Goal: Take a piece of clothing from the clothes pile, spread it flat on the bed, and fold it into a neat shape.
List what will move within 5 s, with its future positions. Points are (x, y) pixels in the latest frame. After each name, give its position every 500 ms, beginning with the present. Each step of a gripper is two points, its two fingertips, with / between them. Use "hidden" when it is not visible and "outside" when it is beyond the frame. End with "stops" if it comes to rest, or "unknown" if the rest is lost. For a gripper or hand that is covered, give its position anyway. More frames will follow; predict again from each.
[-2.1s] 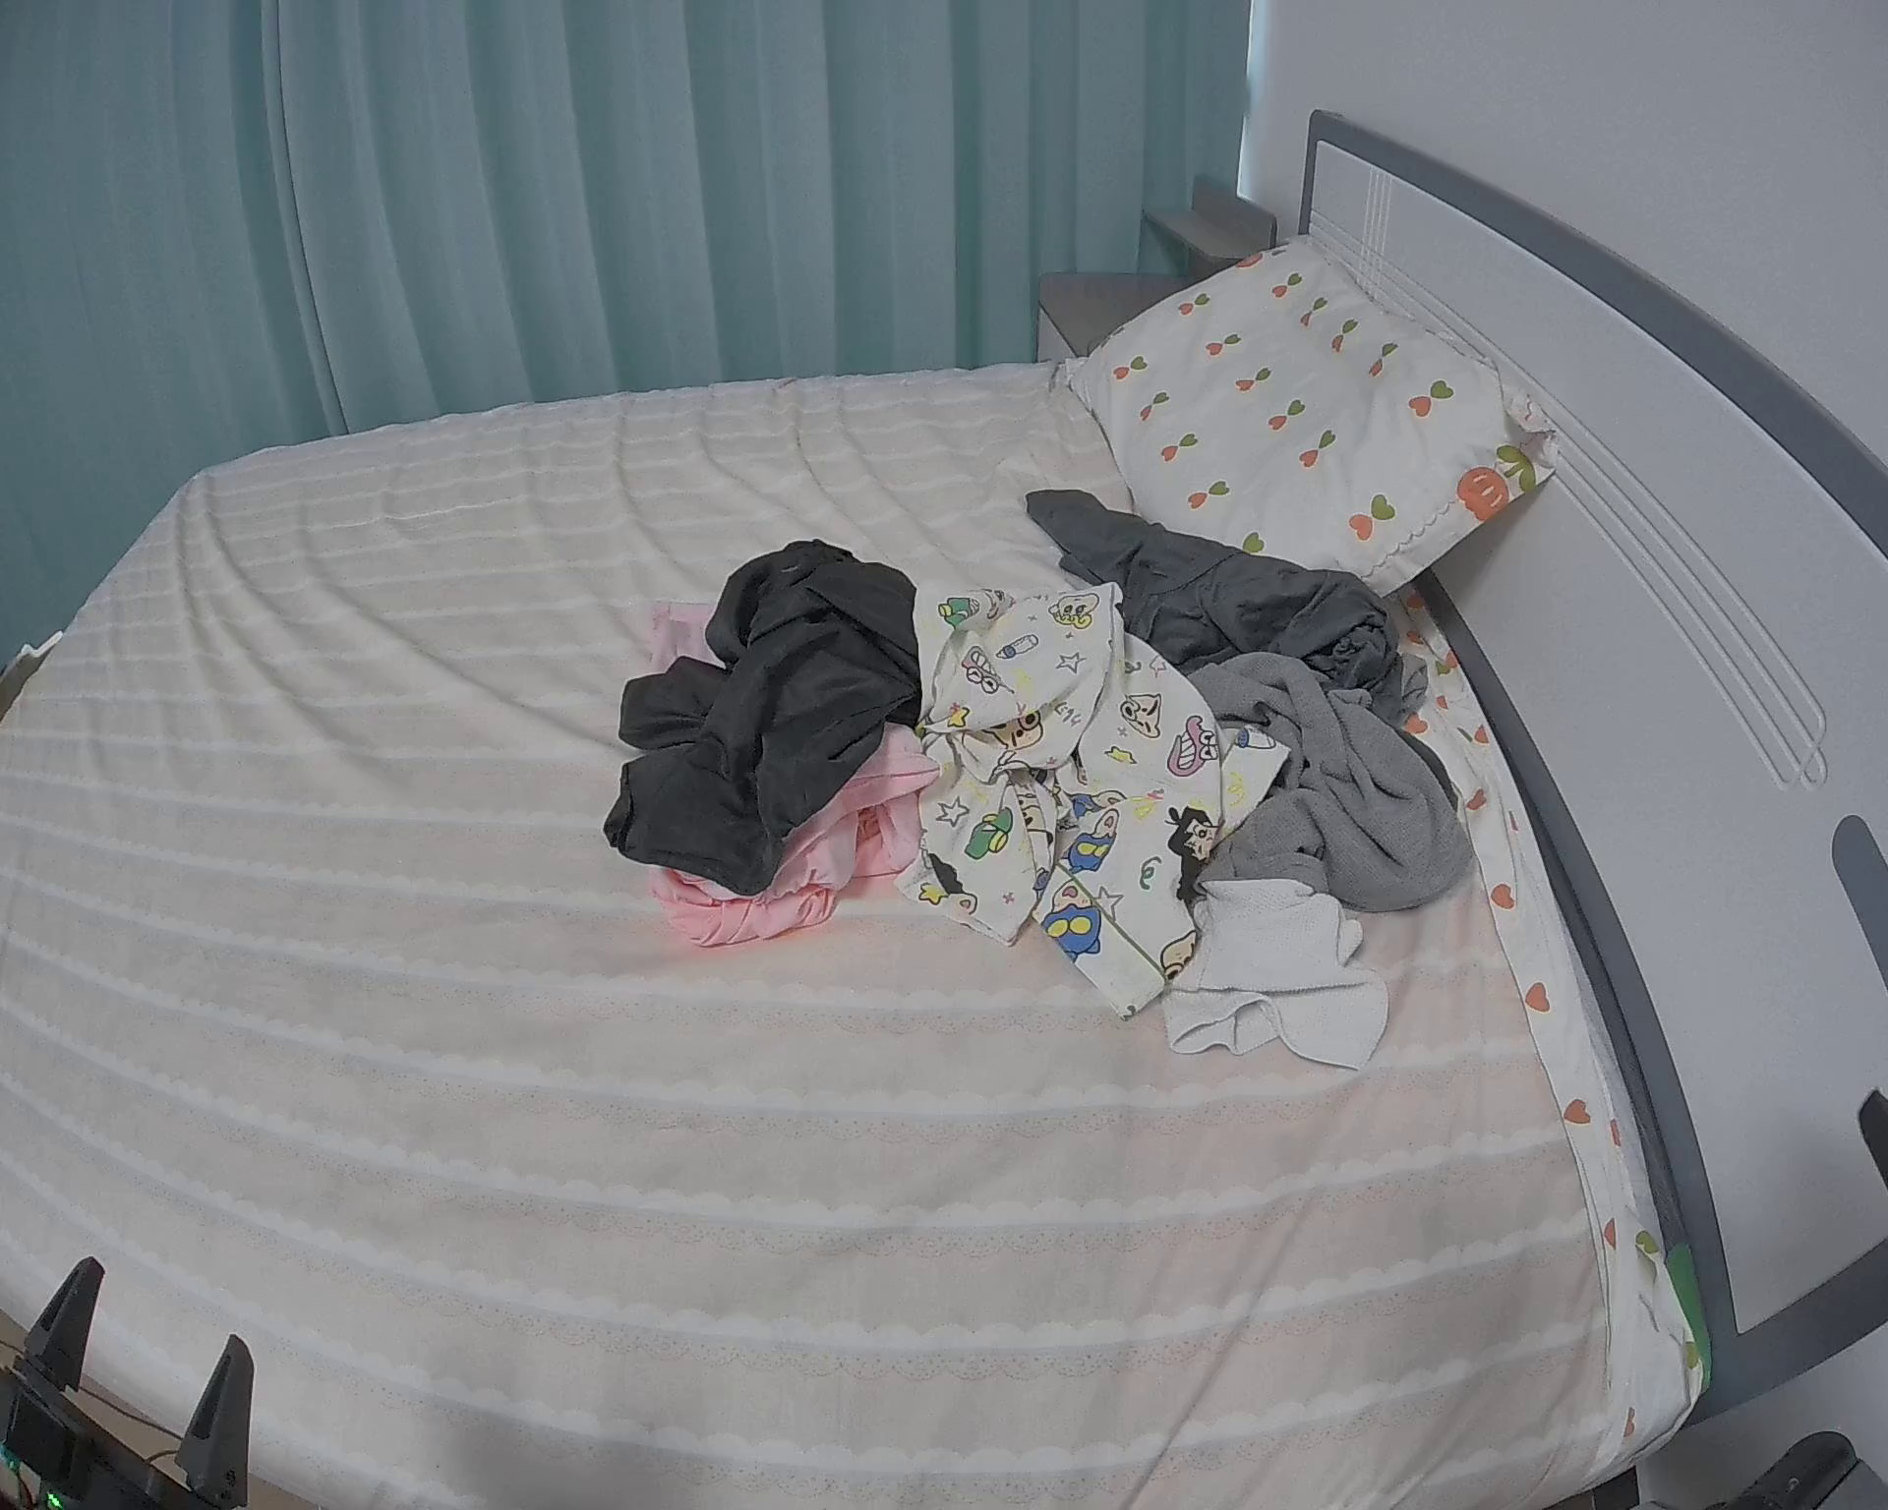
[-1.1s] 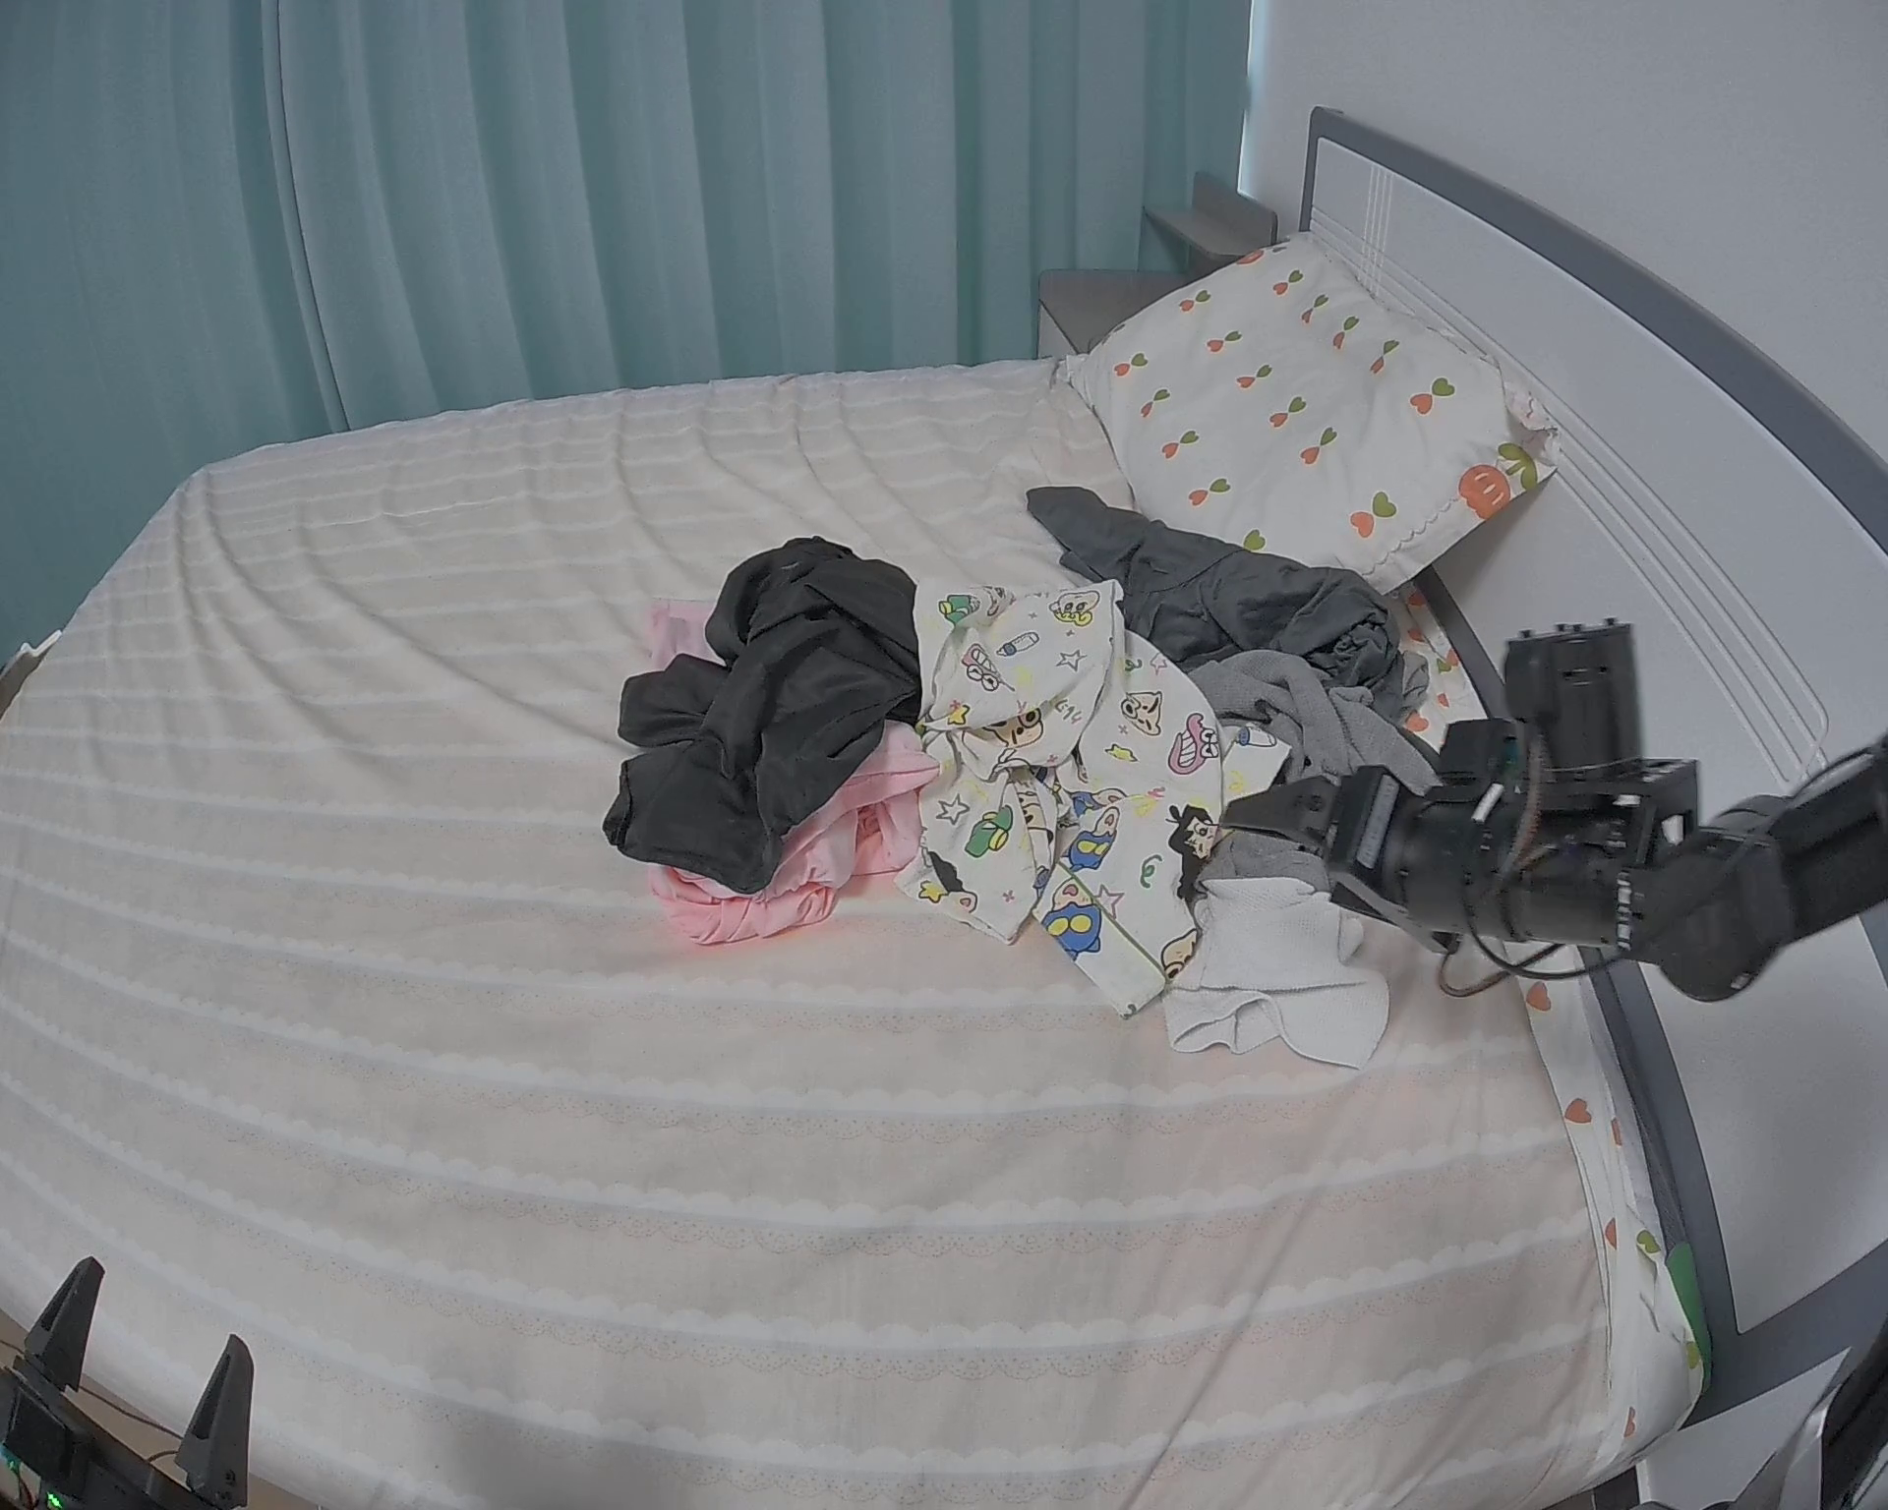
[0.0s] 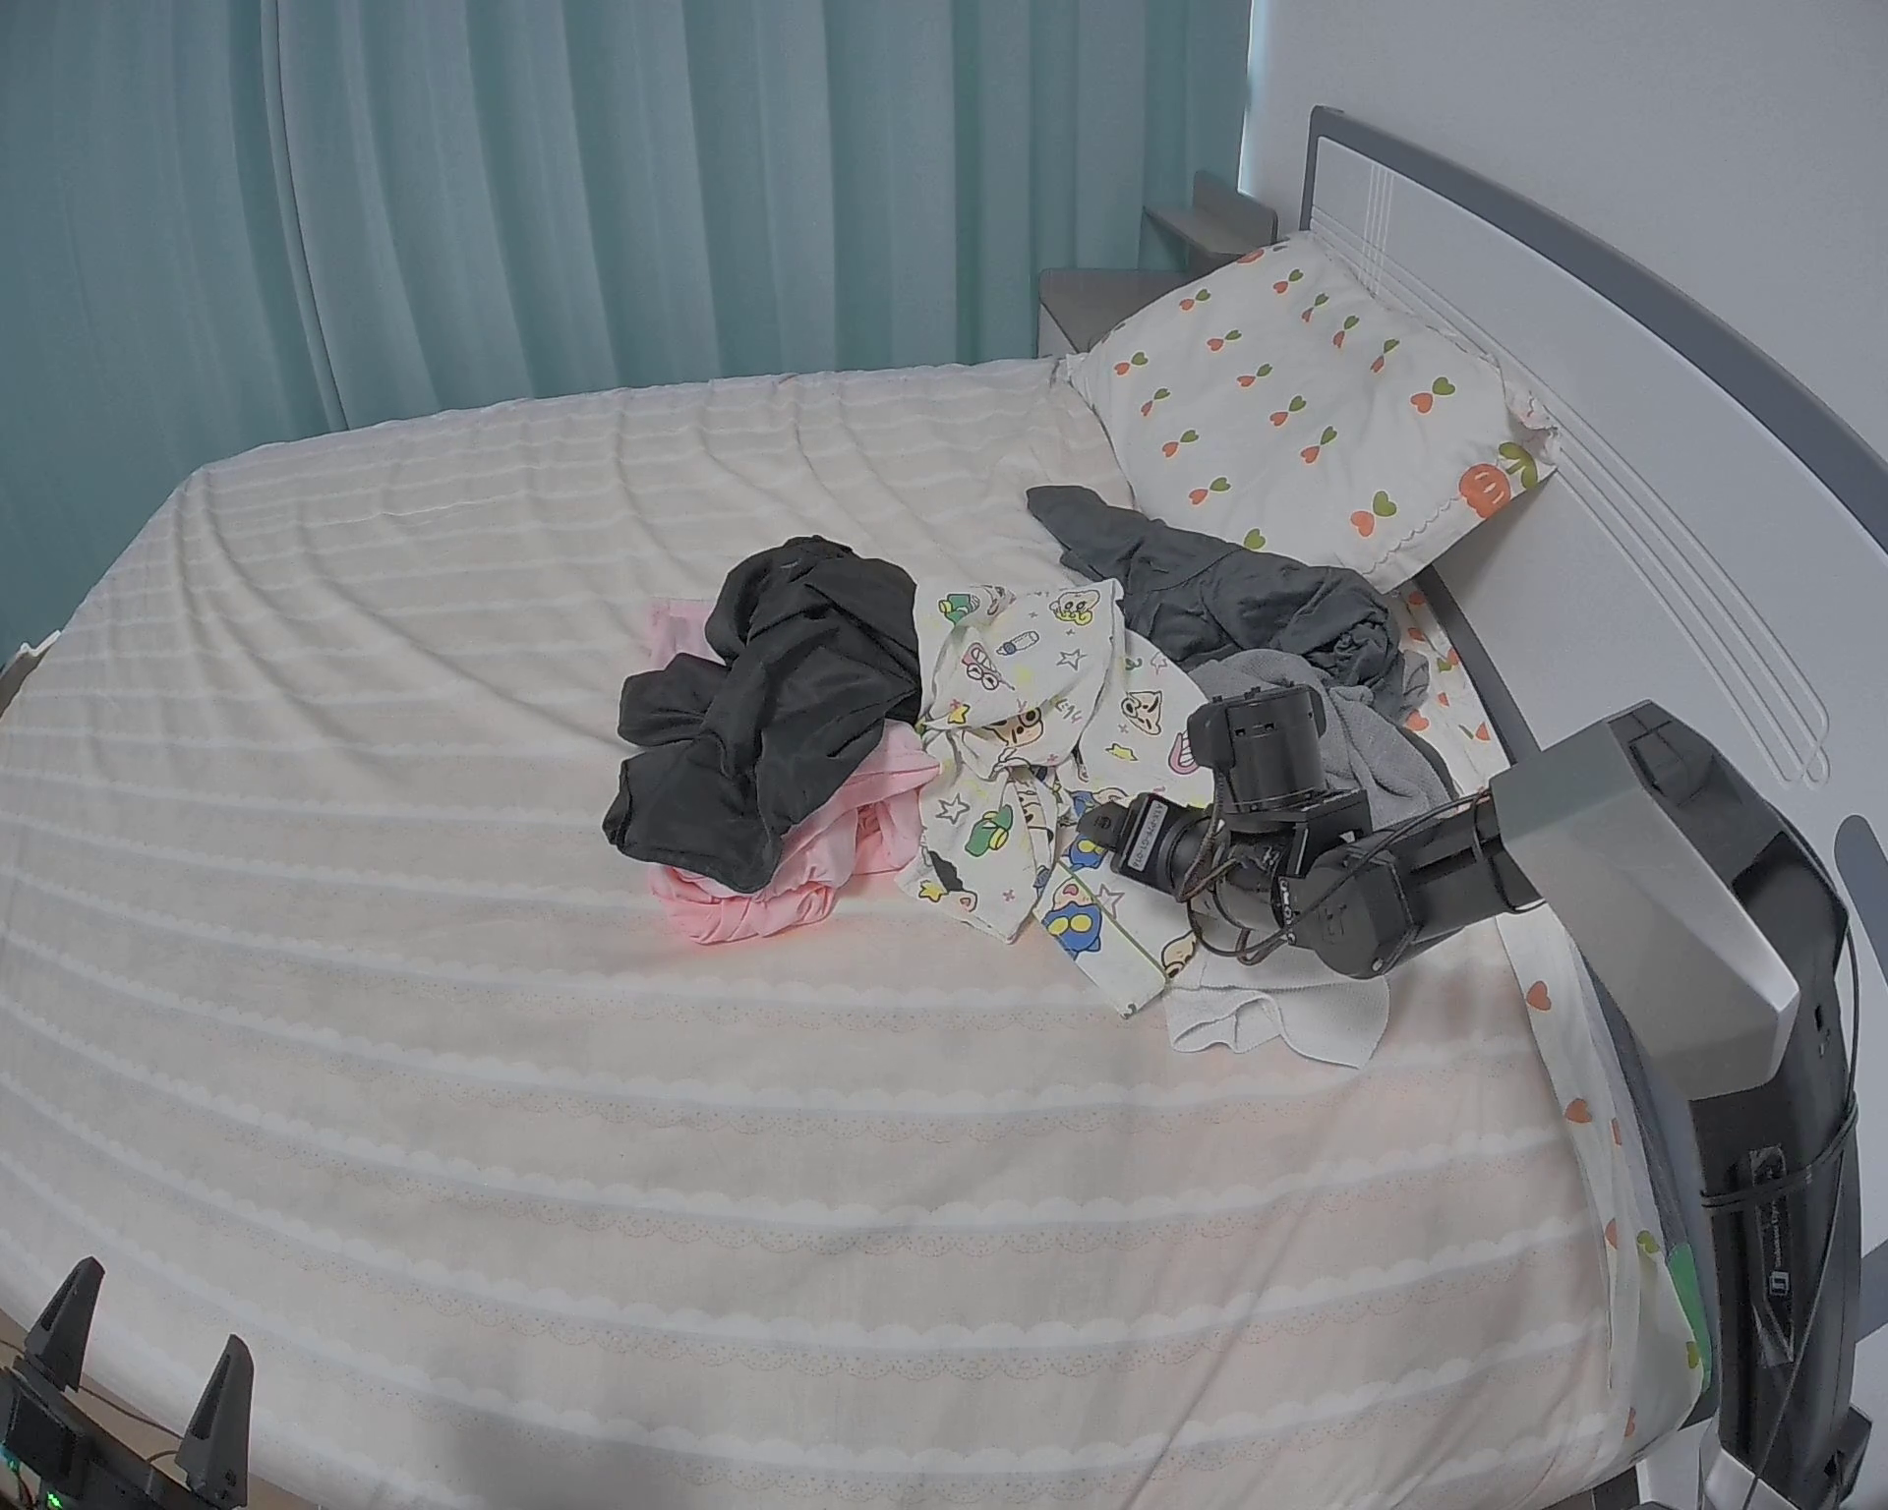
white cartoon-print pajama shirt: (1077, 784) (1077, 784) (1083, 787) (1137, 805) (1192, 823) (1289, 843) (1321, 808) (1326, 779) (1333, 764) (1354, 746) (1373, 769)
robot's left gripper: (100, 1265)/(235, 1339) (100, 1266)/(235, 1339) (100, 1265)/(235, 1339) (100, 1265)/(235, 1339) (99, 1263)/(238, 1342) (17, 1082)/(130, 1220) (454, 1203)/(564, 1381) (761, 1224)/(900, 1358) (819, 1126)/(1001, 1192) (873, 1076)/(1055, 1124) (914, 1114)/(922, 1116)
robot's right gripper: (1090, 827)/(1202, 877) (1062, 845)/(1152, 875) (1111, 882)/(1116, 885) (1151, 904)/(1157, 908) (1316, 764)/(1320, 769) (1454, 592)/(1454, 600) (1464, 378)/(1464, 390) (1420, 244)/(1417, 260) (1414, 214)/(1411, 231) (1454, 189)/(1451, 206) (1506, 201)/(1503, 217)

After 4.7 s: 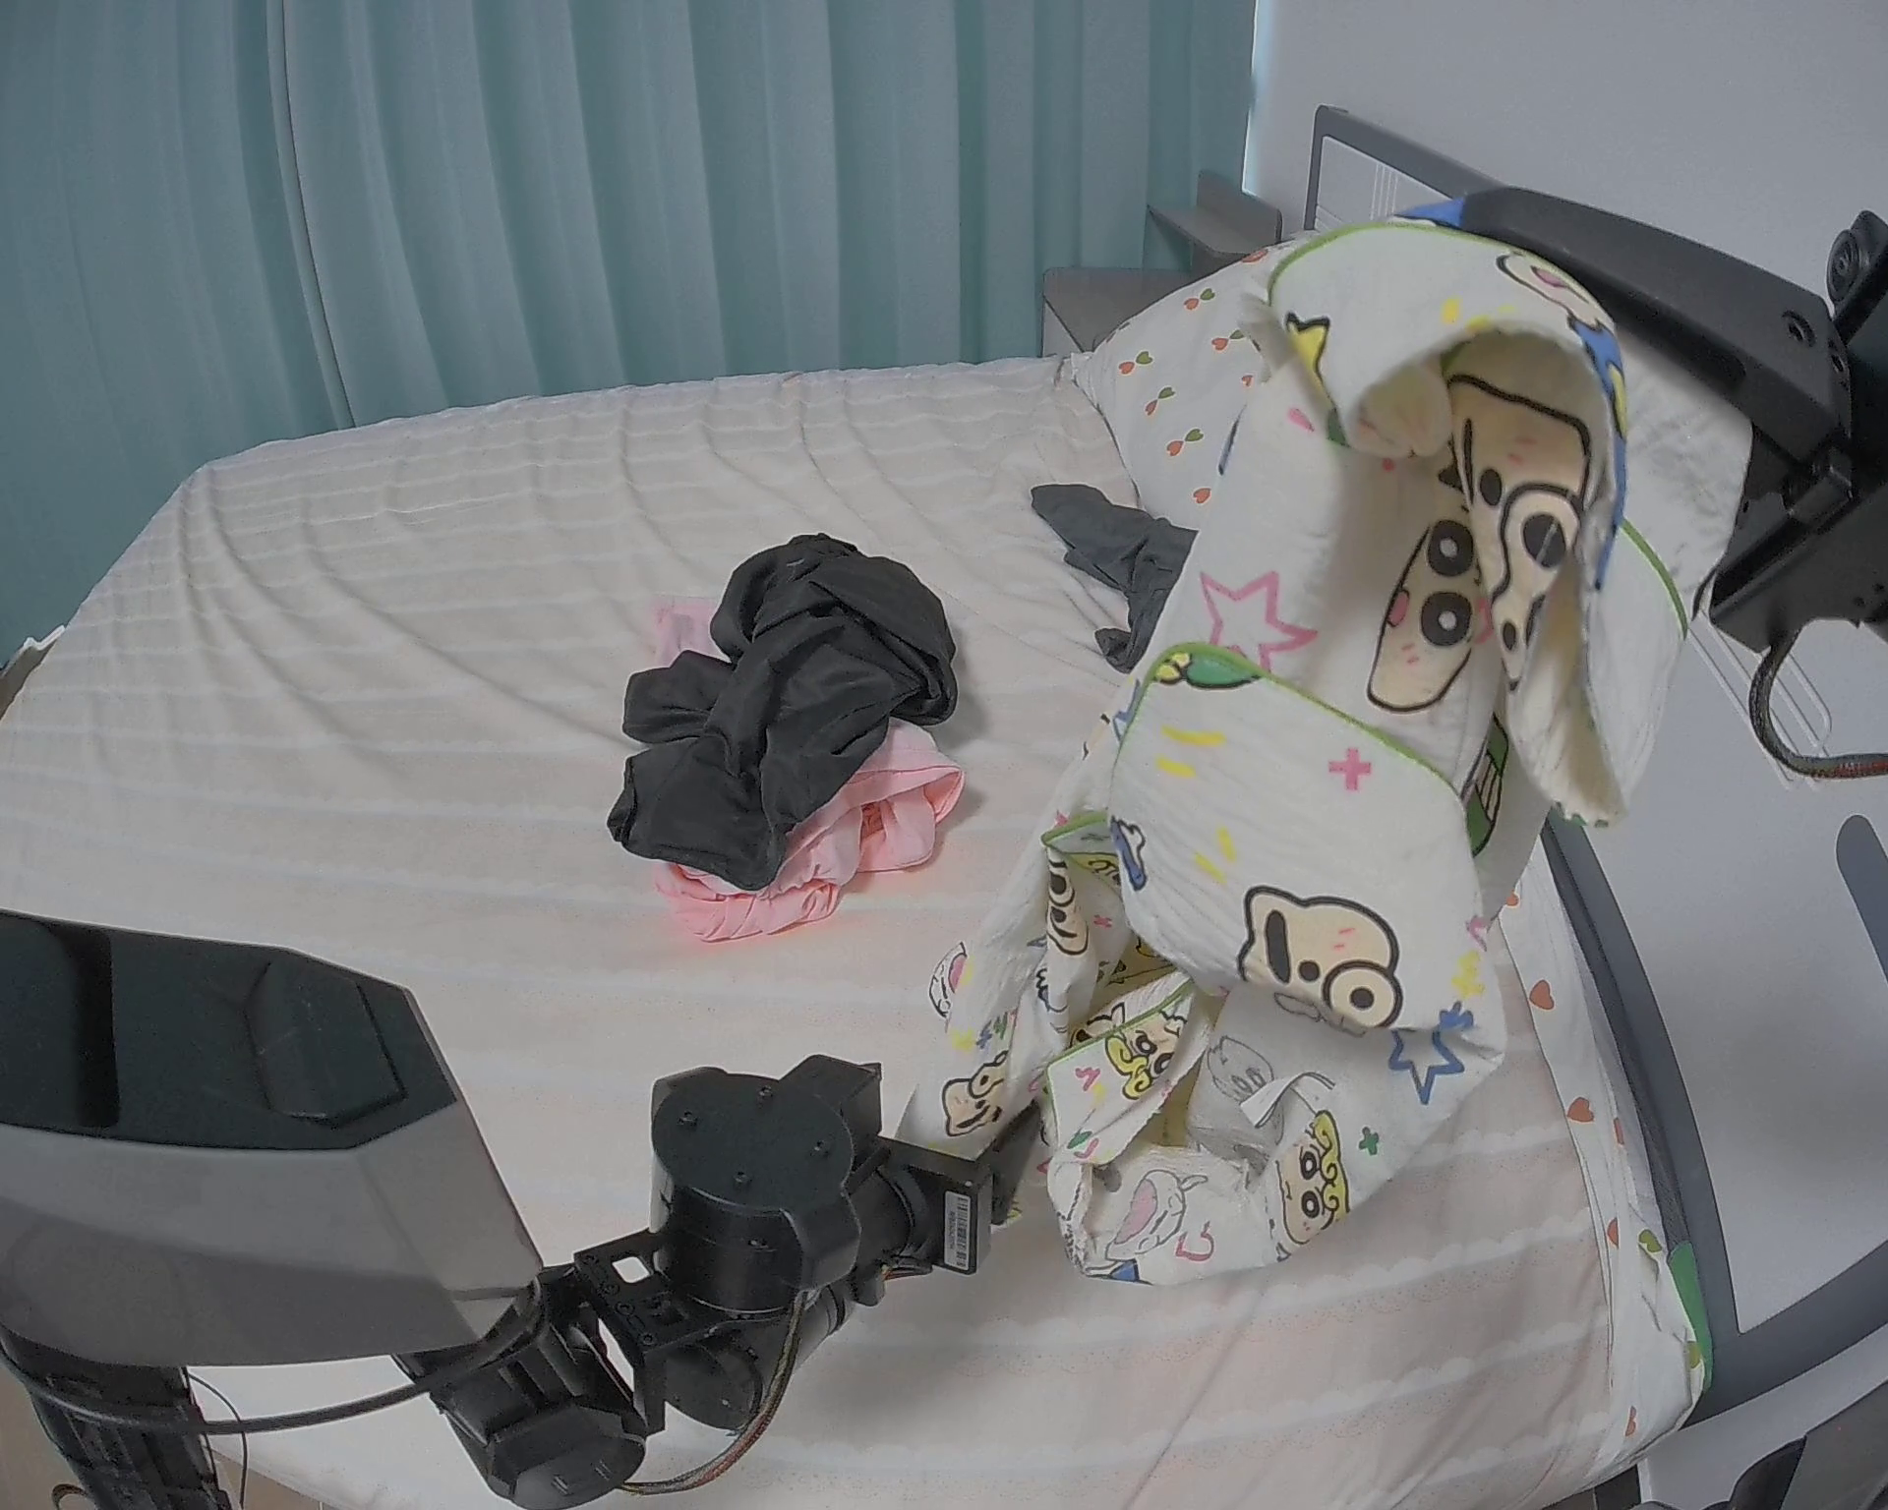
white cartoon-print pajama shirt: (1363, 737) (1381, 790) (1327, 849) (1225, 801) (1123, 752) (1066, 720) (1078, 712) (1062, 761) (1056, 728) (1041, 720) (1036, 729)
robot's left gripper: (875, 1075)/(1022, 1109) (880, 1053)/(888, 1055) (679, 766)/(687, 765) (461, 387)/(469, 382) (282, 396)/(288, 390) (275, 435)/(281, 429) (270, 451)/(277, 446) (252, 478)/(258, 473) (235, 464)/(240, 459) (228, 455)/(234, 450) (220, 441)/(226, 435)
robot's right gripper: (1472, 193)/(1468, 210) (1546, 241)/(1542, 256) (1673, 394)/(1671, 404) (1727, 361)/(1725, 369) (1805, 361)/(1801, 370) (1844, 351)/(1839, 360) (1862, 351)/(1857, 359) (1878, 361)/(1873, 369) (1876, 365)/(1870, 373) (1869, 356)/(1864, 364) (1840, 367)/(1834, 375)

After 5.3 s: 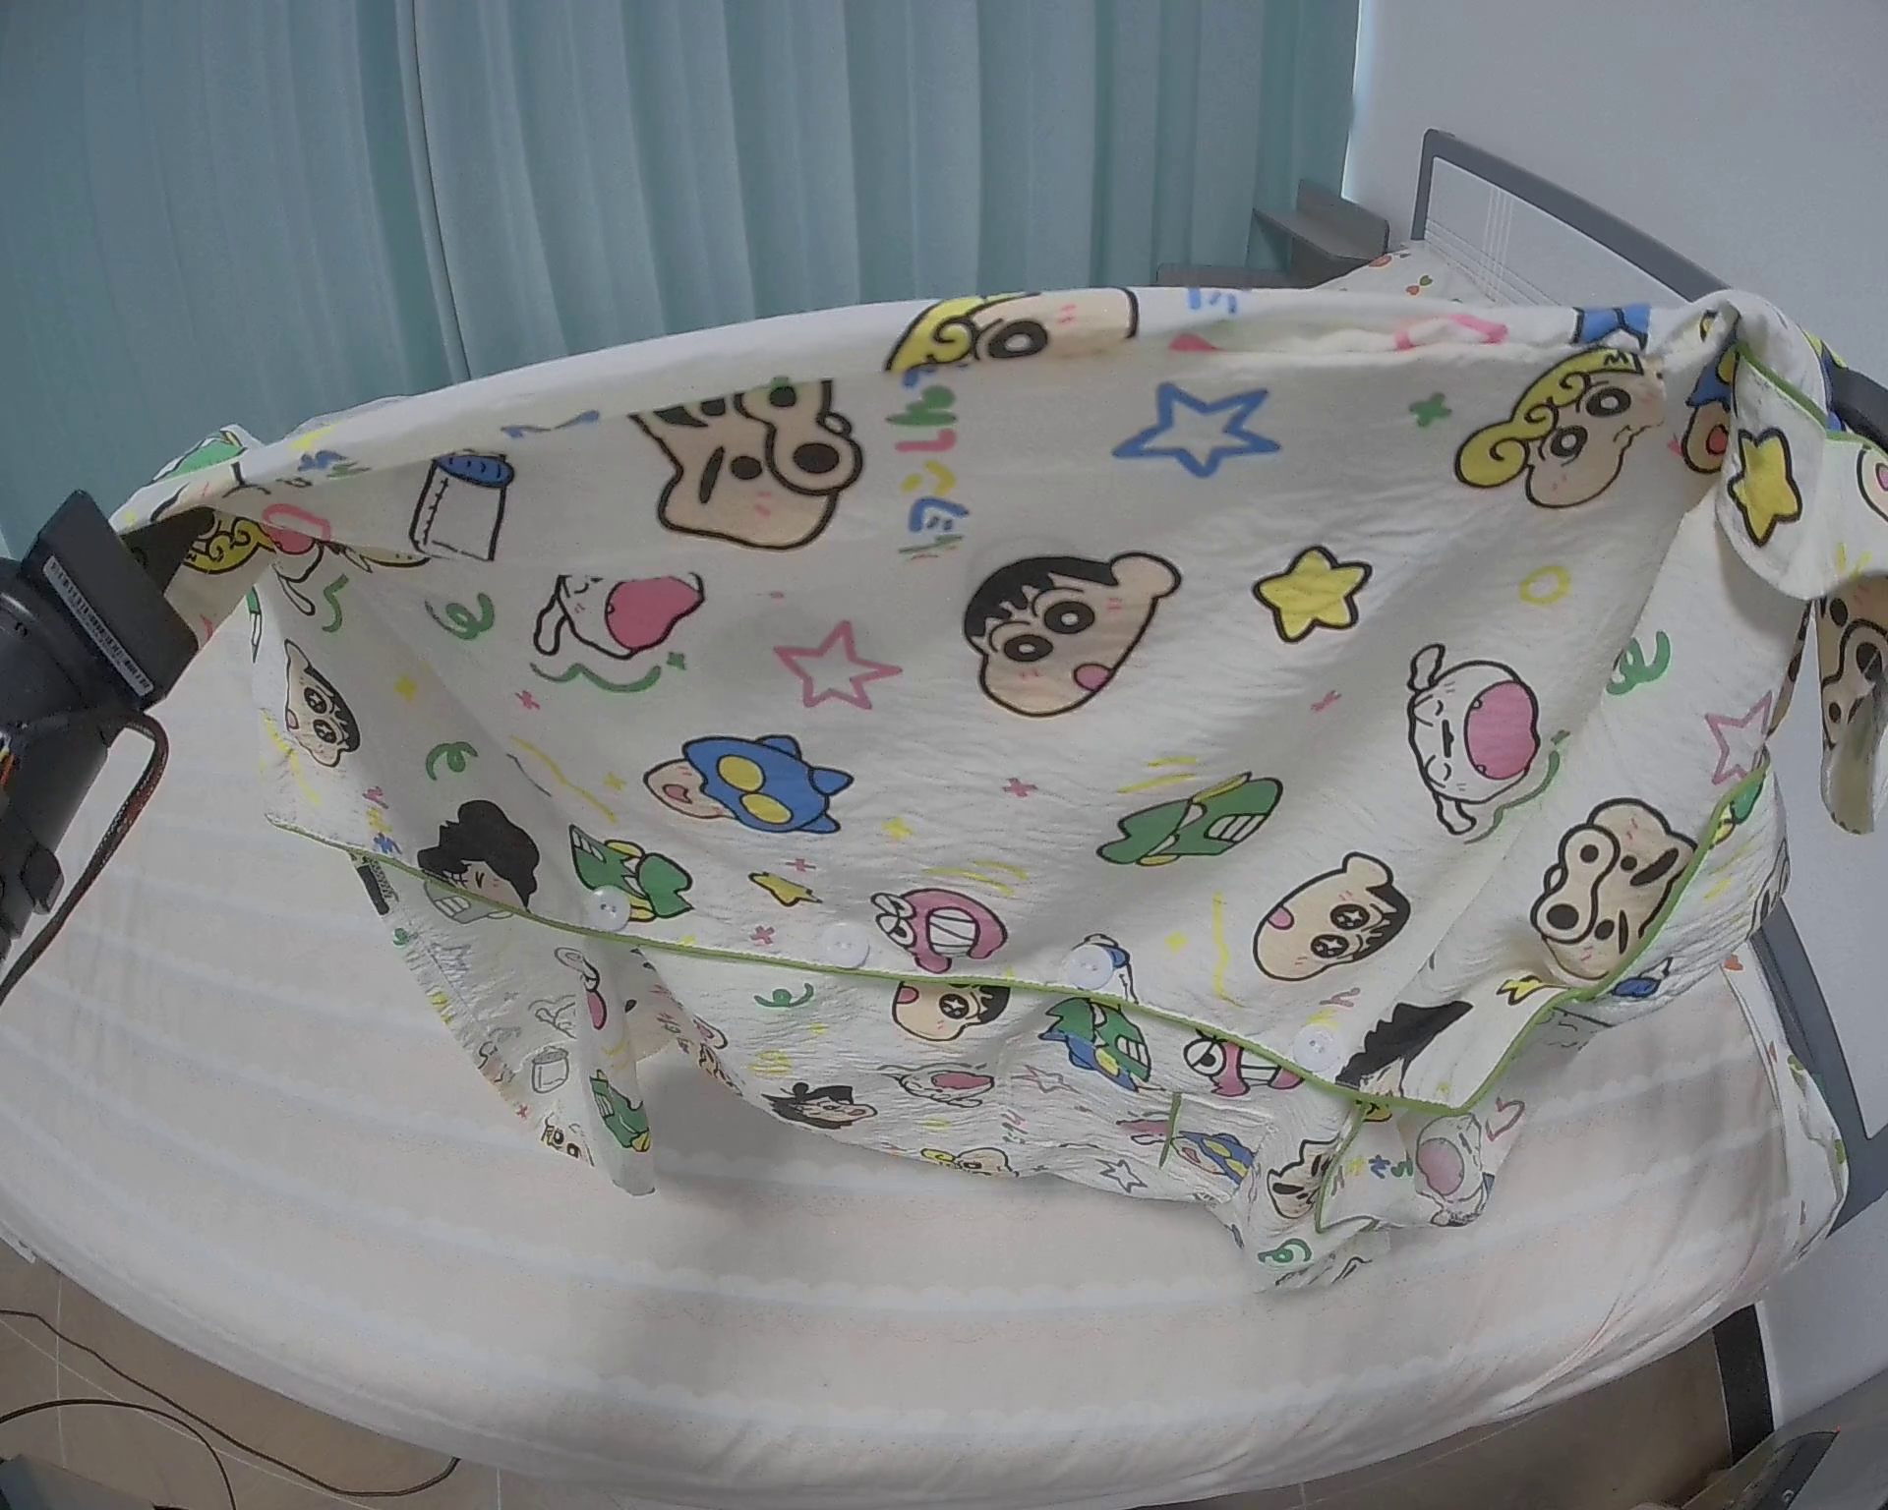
white cartoon-print pajama shirt: (1033, 734) (1023, 747) (1021, 750) (1021, 752) (1018, 758) (1034, 752) (1044, 705) (1059, 793) (1034, 903) (1008, 938) (972, 997)
robot's left gripper: (227, 452)/(233, 446) (231, 455)/(237, 449) (227, 456)/(233, 451) (224, 456)/(230, 451) (219, 464)/(225, 459) (213, 469)/(219, 464) (195, 463)/(200, 457) (180, 523)/(186, 518) (269, 697)/(275, 694) (400, 687)/(407, 683) (489, 688)/(495, 685)
robot's right gripper: (1829, 370)/(1824, 378) (1811, 374)/(1805, 382) (1791, 387)/(1784, 396) (1787, 388)/(1781, 396) (1793, 395)/(1787, 403) (1818, 400)/(1811, 407) (1870, 381)/(1862, 388) outside (1696, 537)/(1693, 542) (1532, 576)/(1534, 580) (1404, 575)/(1408, 579)

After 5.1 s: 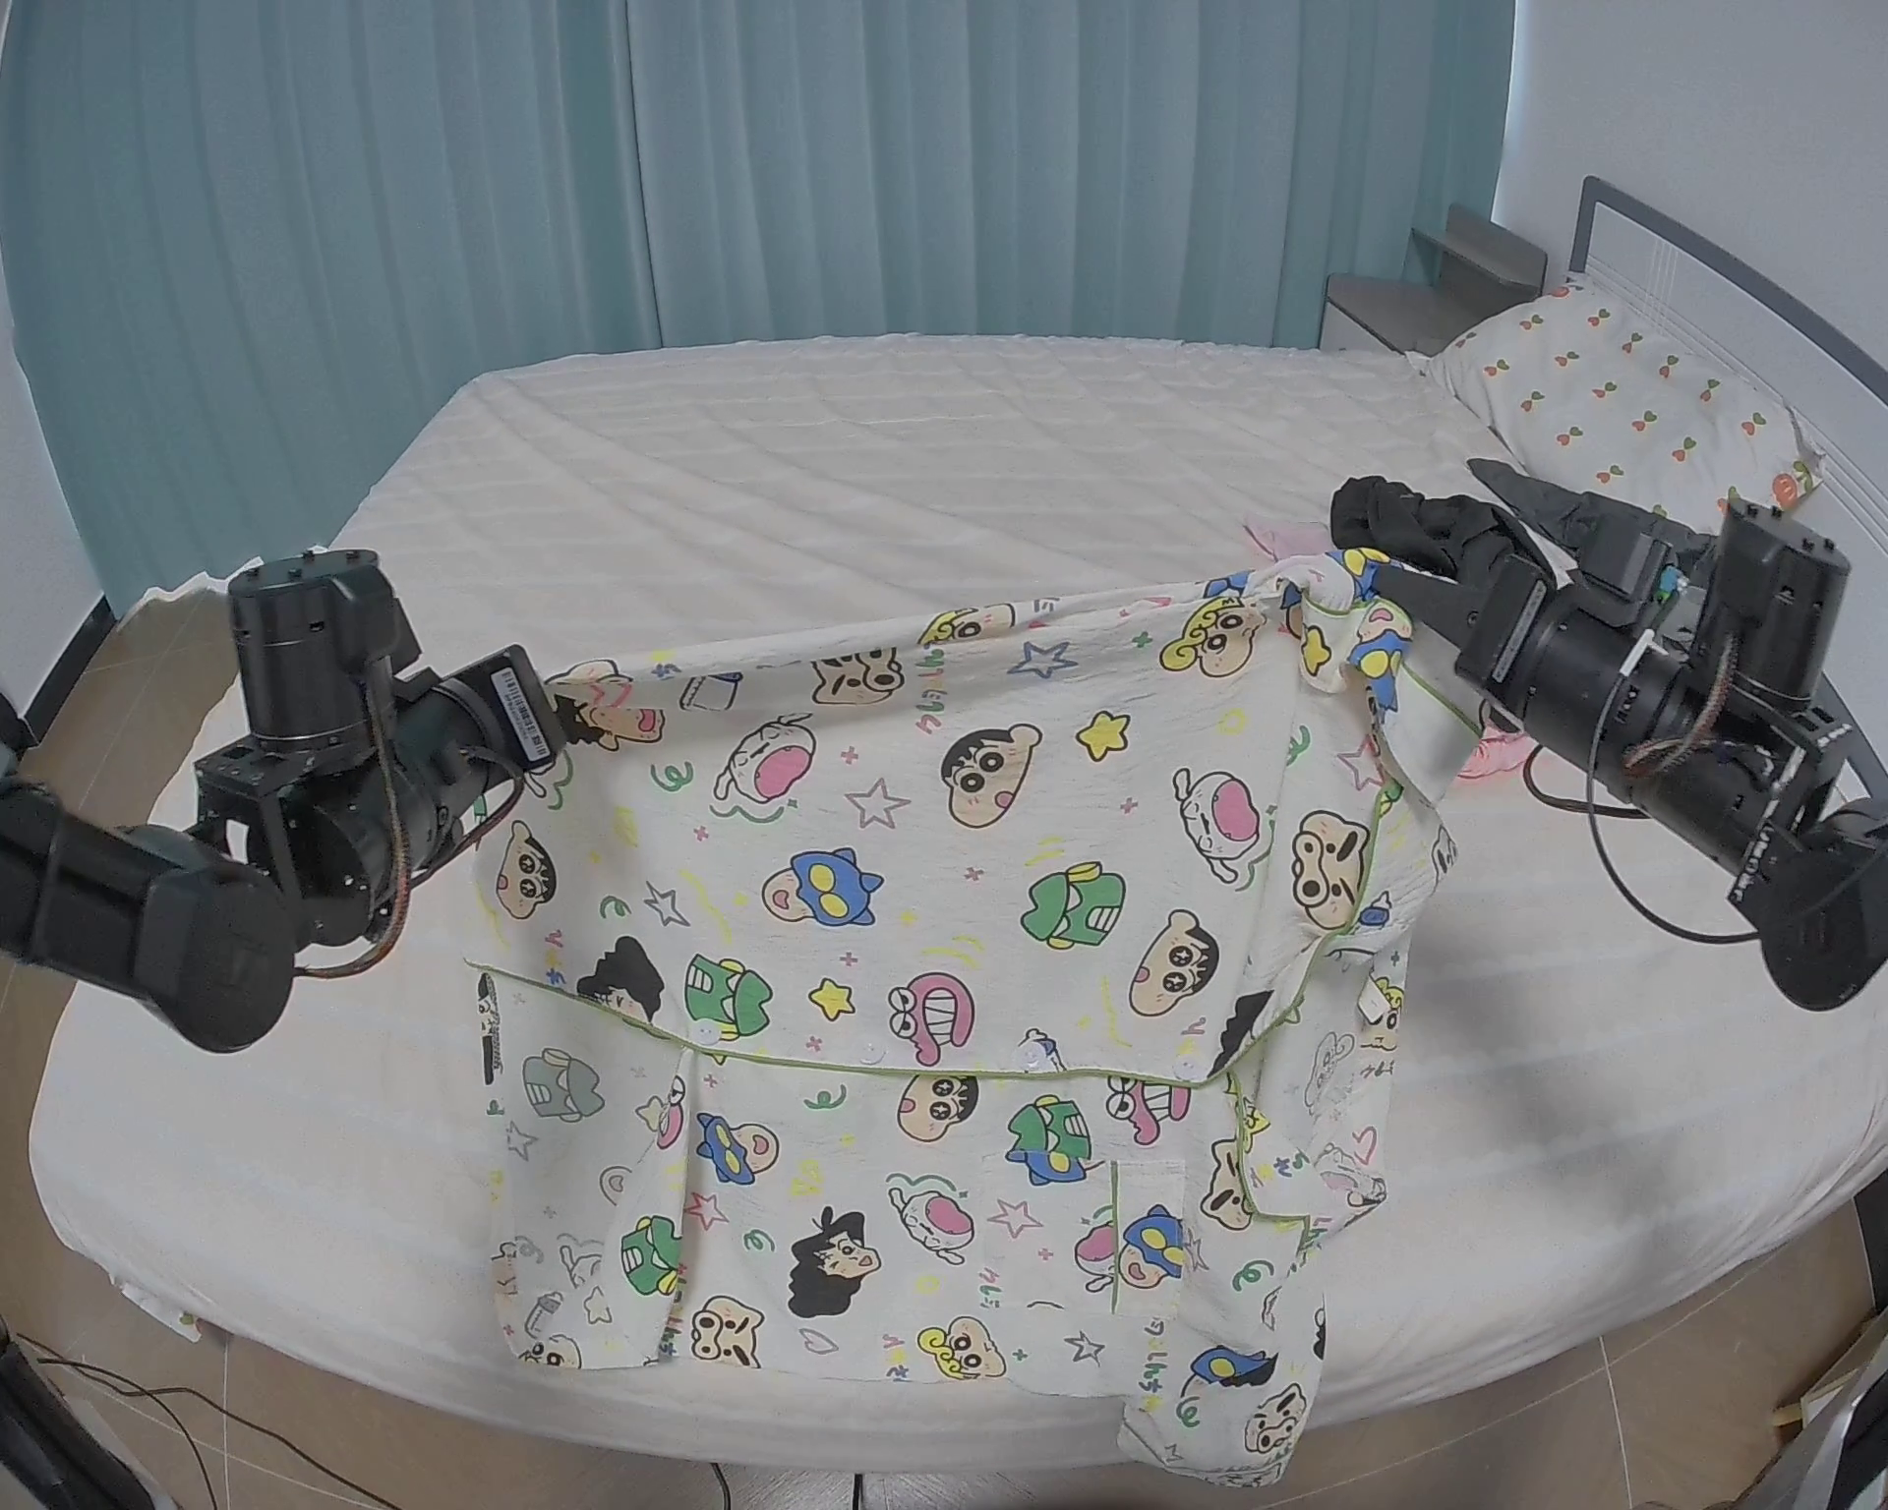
white cartoon-print pajama shirt: (965, 1012) (957, 1062) (949, 1113) (944, 1131) (940, 1141) (938, 1144) (938, 1144) (938, 1144) (938, 1144) (948, 1143) (972, 1141)
robot's left gripper: (505, 691)/(511, 688) (589, 756)/(595, 754) (613, 826)/(634, 818) (518, 795)/(625, 736) (417, 804)/(511, 729) (419, 895)/(490, 795) (458, 1040)/(474, 889) (448, 1042)/(458, 885) stops
robot's right gripper: (1381, 578)/(1384, 582) (1278, 647)/(1294, 656) (1201, 706)/(1295, 753) (1215, 737)/(1298, 799) (1240, 722)/(1303, 820) (1289, 751)/(1357, 850) (1310, 999)/(1389, 1044) (1273, 1039)/(1351, 1081) (1292, 1073)/(1300, 1077) (1325, 1061)/(1328, 1063) (1418, 1045)/(1422, 1047)

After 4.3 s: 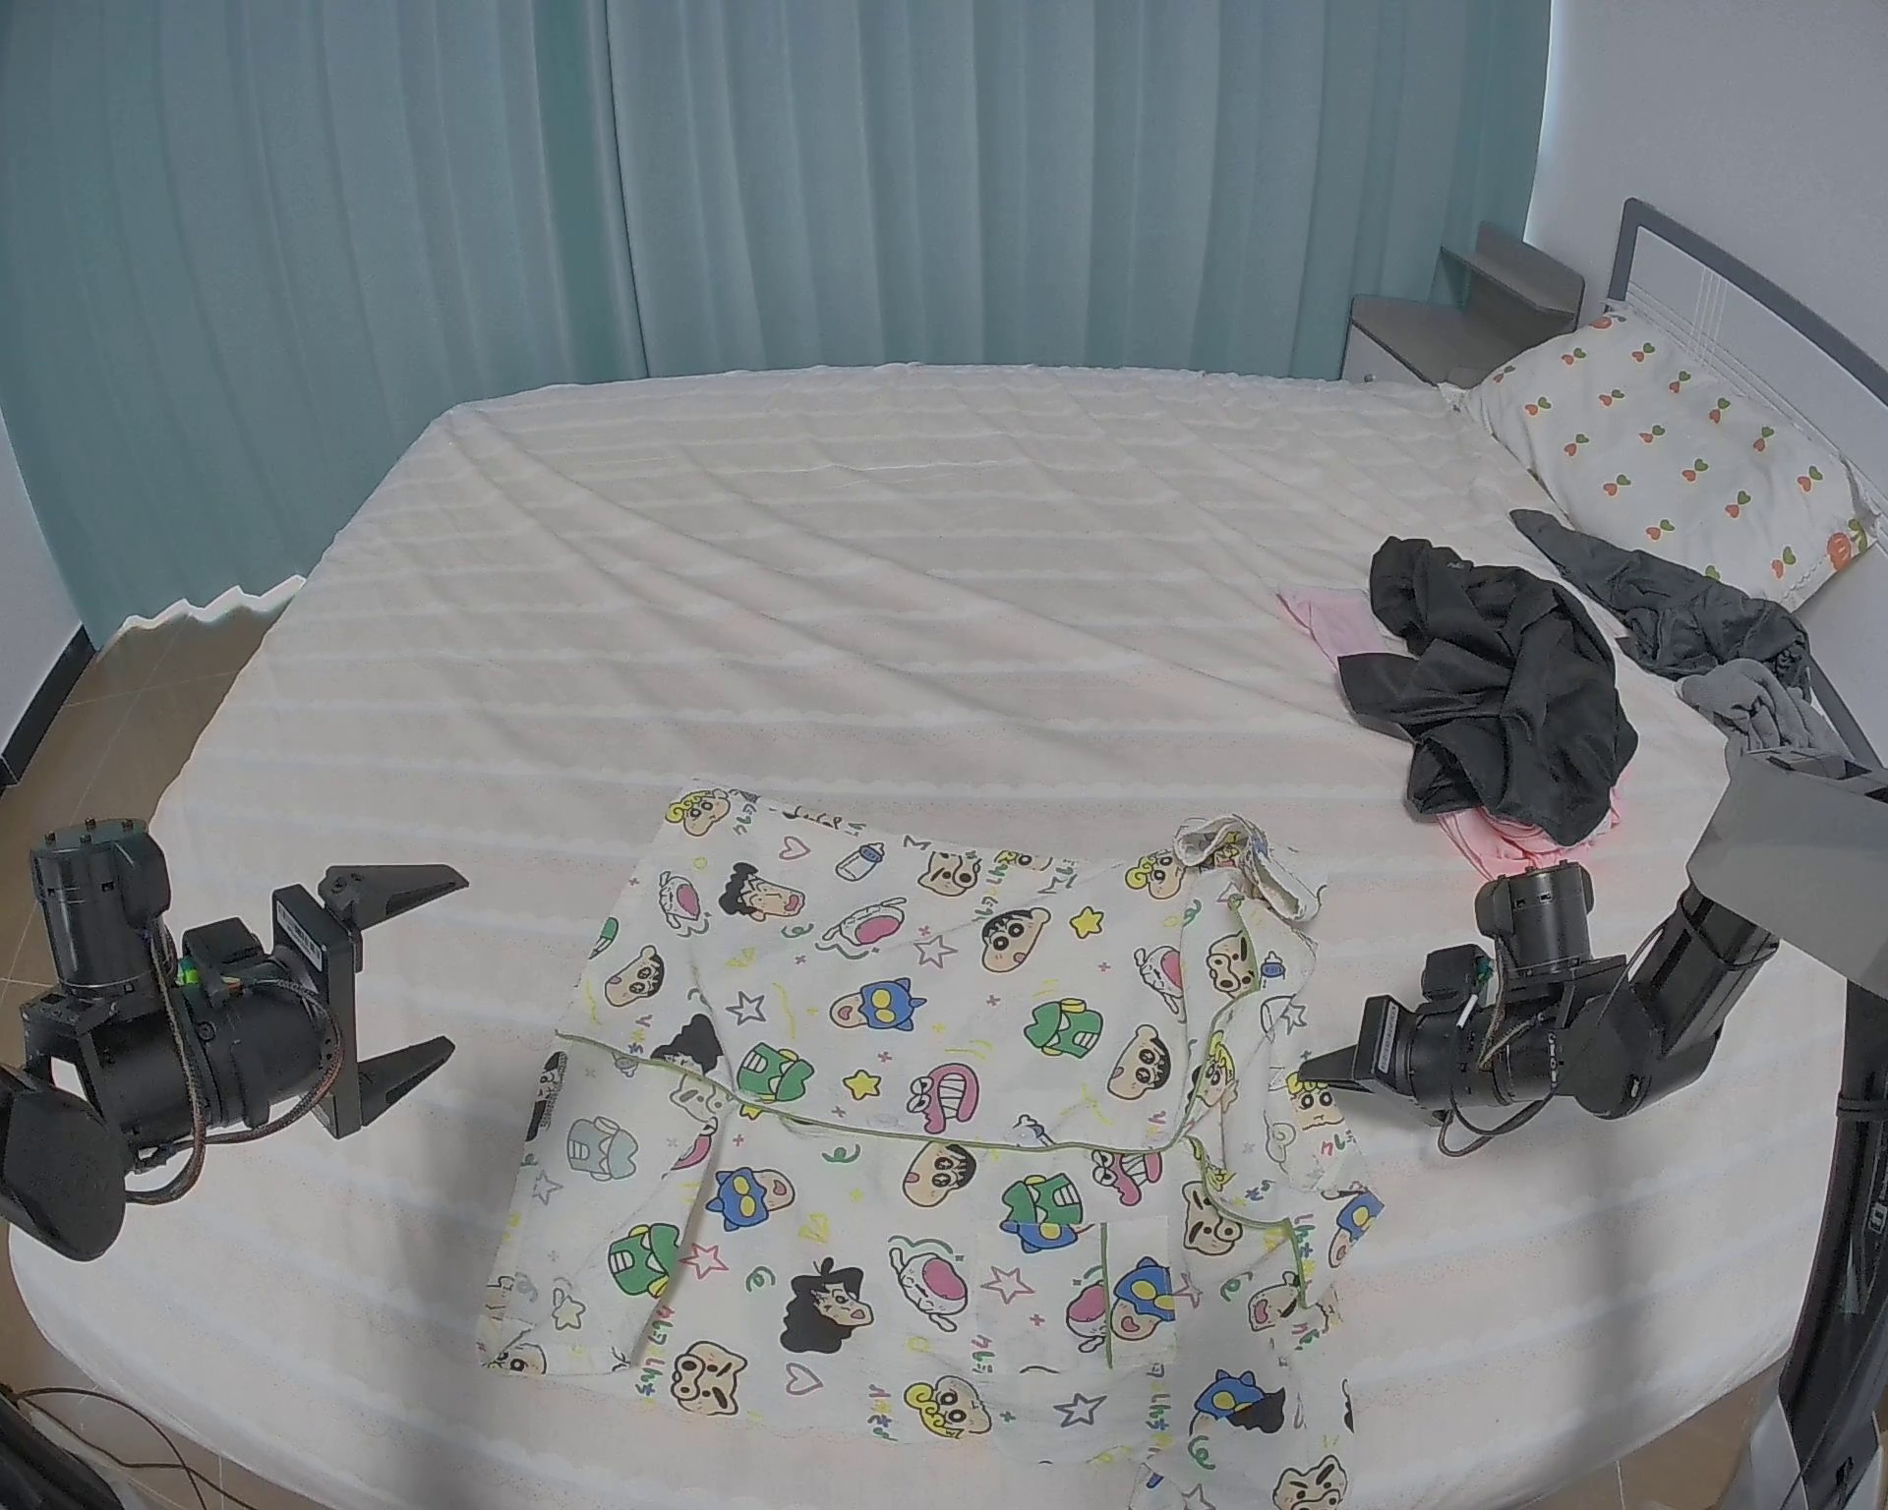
white cartoon-print pajama shirt: (938, 1144) (962, 1142) (986, 1139) stops
robot's left gripper: (445, 1040)/(455, 883) (443, 1043)/(455, 887) (443, 1046)/(455, 891) (455, 1069)/(478, 923) (560, 1208)/(622, 1085) (694, 1315)/(790, 1203) (705, 1300)/(808, 1199) (598, 1127)/(708, 1039) (526, 1087)/(630, 1010) (542, 1080)/(581, 966) (505, 1068)/(509, 934)
robot's right gripper: (1302, 1072)/(1306, 1074) (1385, 1049)/(1389, 1051) (1451, 1039)/(1455, 1041) (1491, 1040)/(1496, 1043) (1482, 977)/(1559, 1025) (1549, 953)/(1616, 1009) (1536, 974)/(1606, 1029) (1534, 980)/(1604, 1034) (1529, 985)/(1600, 1038) (1449, 926)/(1518, 983) (1257, 778)/(1324, 871)

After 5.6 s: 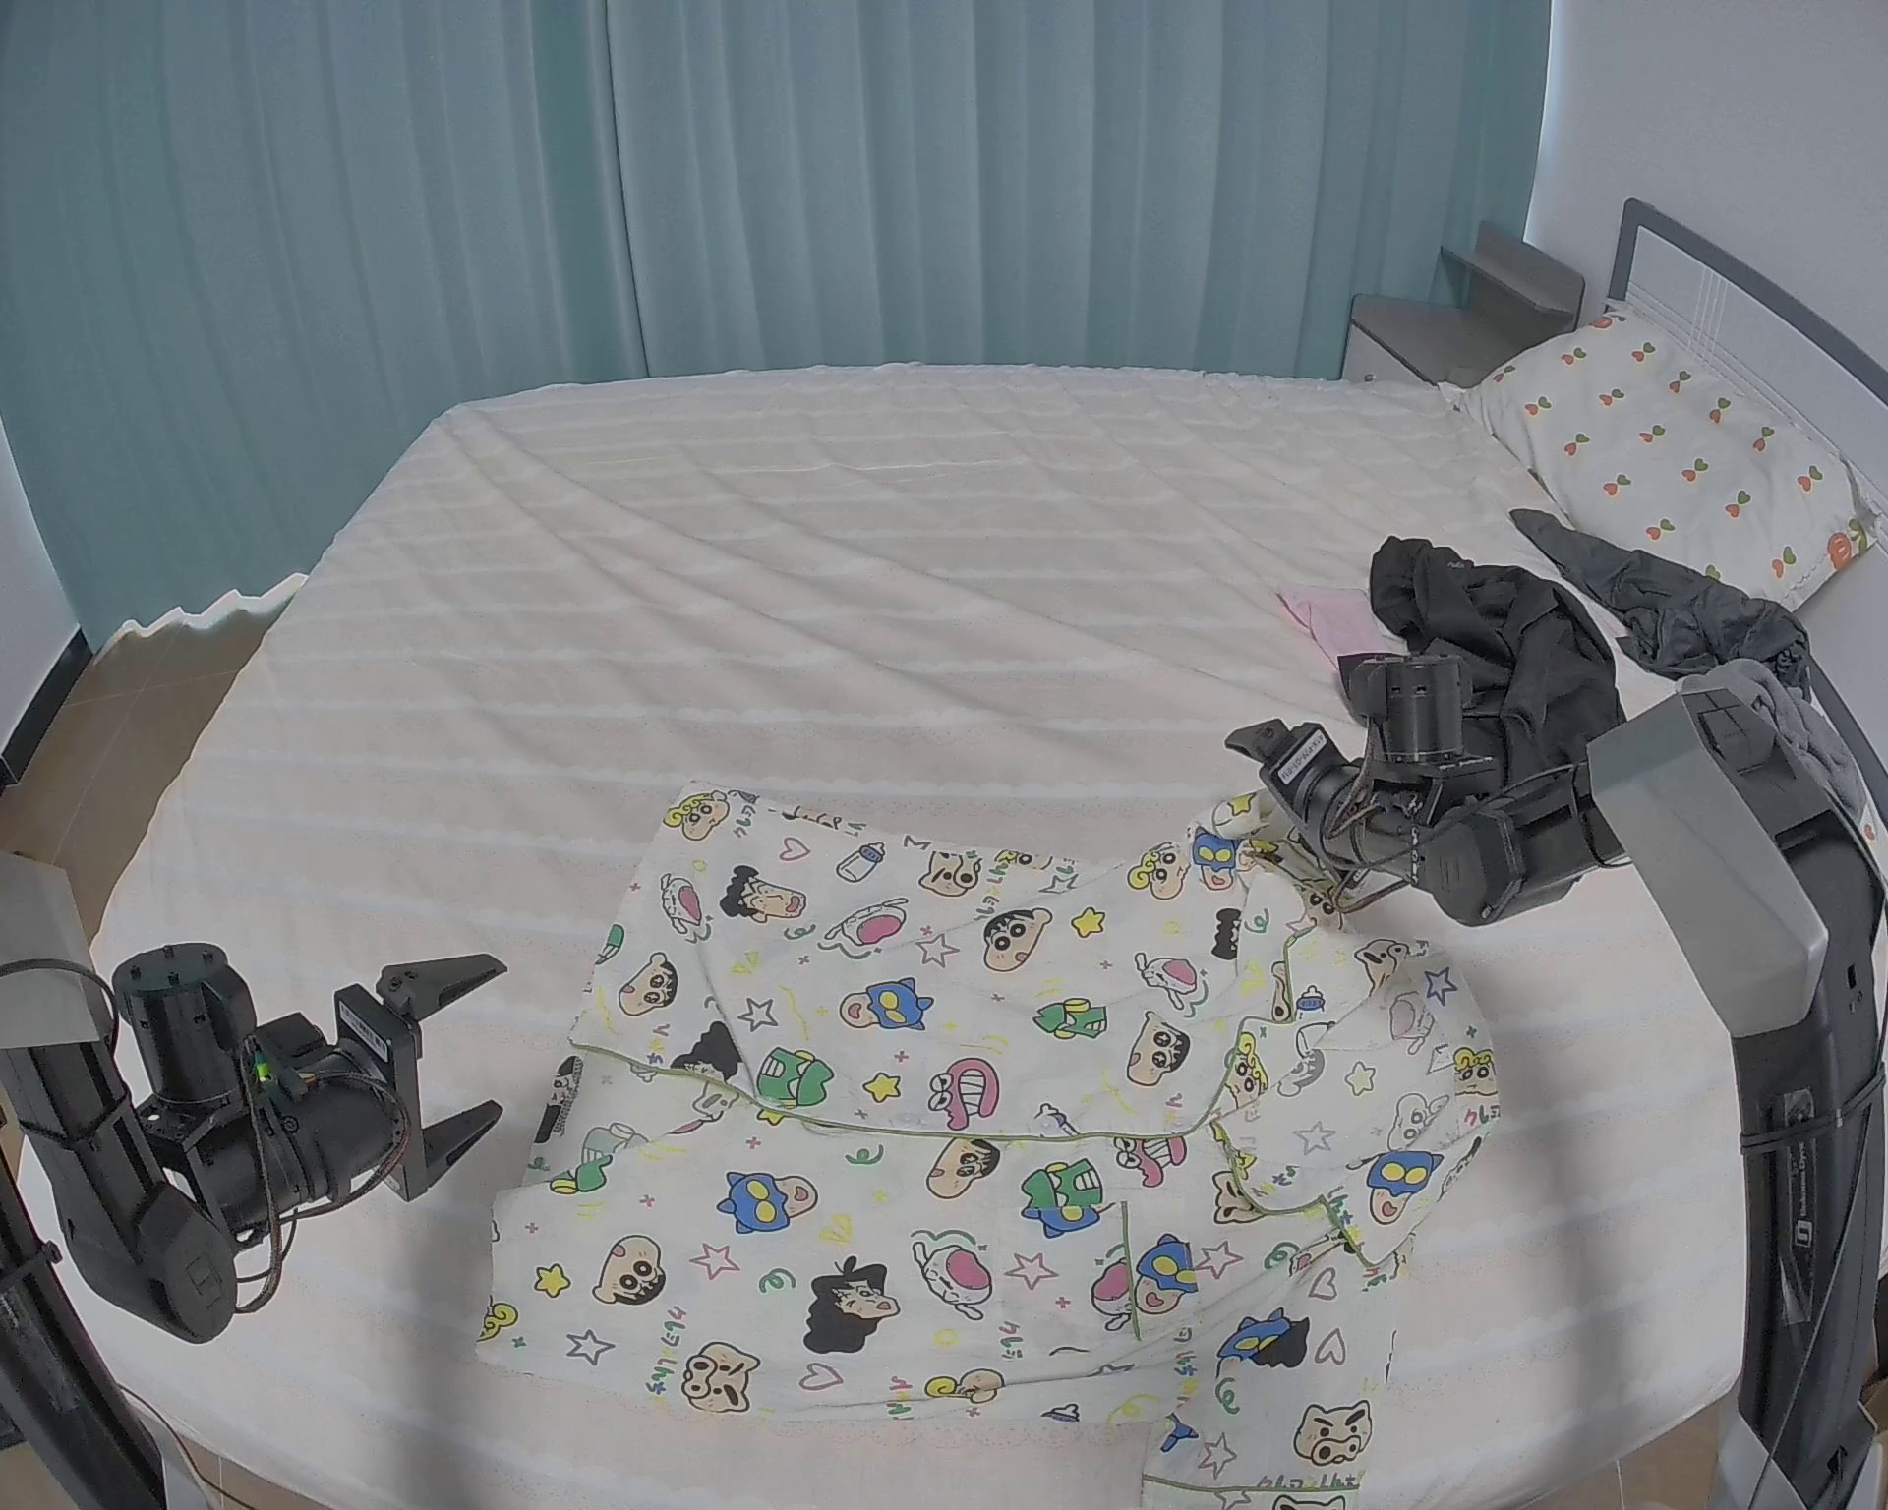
robot's right gripper: (1236, 743)/(1304, 835) (1263, 655)/(1332, 741) (1316, 755)/(1392, 825) (1317, 806)/(1378, 857) (1336, 784)/(1340, 786) (1342, 687)/(1345, 690) (1297, 667)/(1369, 716) (1316, 807)/(1390, 852) (1326, 857)/(1393, 895) (1358, 888)/(1362, 889) (1382, 872)/(1386, 874)

